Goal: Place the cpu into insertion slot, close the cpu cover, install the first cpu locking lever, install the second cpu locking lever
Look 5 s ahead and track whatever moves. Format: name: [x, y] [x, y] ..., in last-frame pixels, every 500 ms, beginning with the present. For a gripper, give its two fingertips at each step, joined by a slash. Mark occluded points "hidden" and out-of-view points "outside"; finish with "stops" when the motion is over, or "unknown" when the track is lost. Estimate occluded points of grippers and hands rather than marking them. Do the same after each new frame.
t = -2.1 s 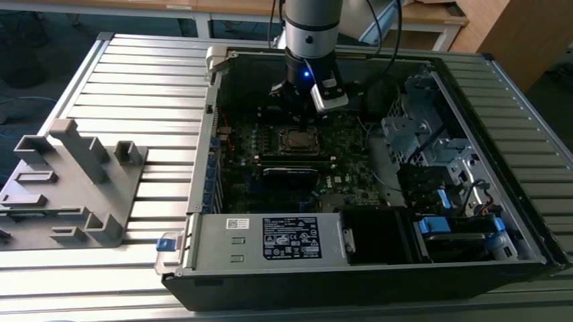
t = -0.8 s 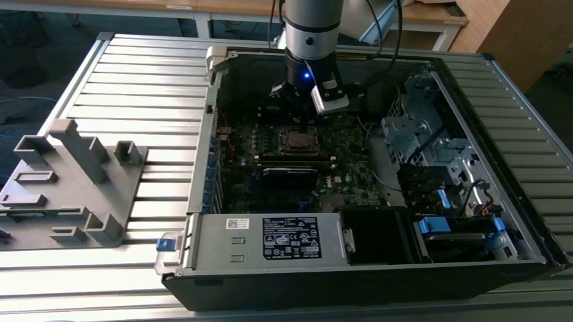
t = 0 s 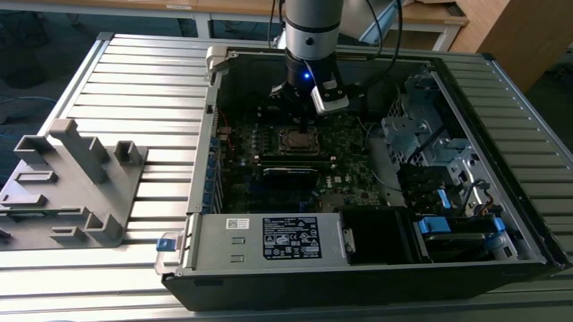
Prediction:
gripper: [306, 132]/[306, 132] [306, 132]/[306, 132] [307, 133]/[306, 133] [307, 136]/[307, 136] [307, 137]/[307, 137] [307, 135]/[307, 135] [308, 136]/[307, 136] [308, 138]/[307, 138] [308, 140]/[308, 140] stops

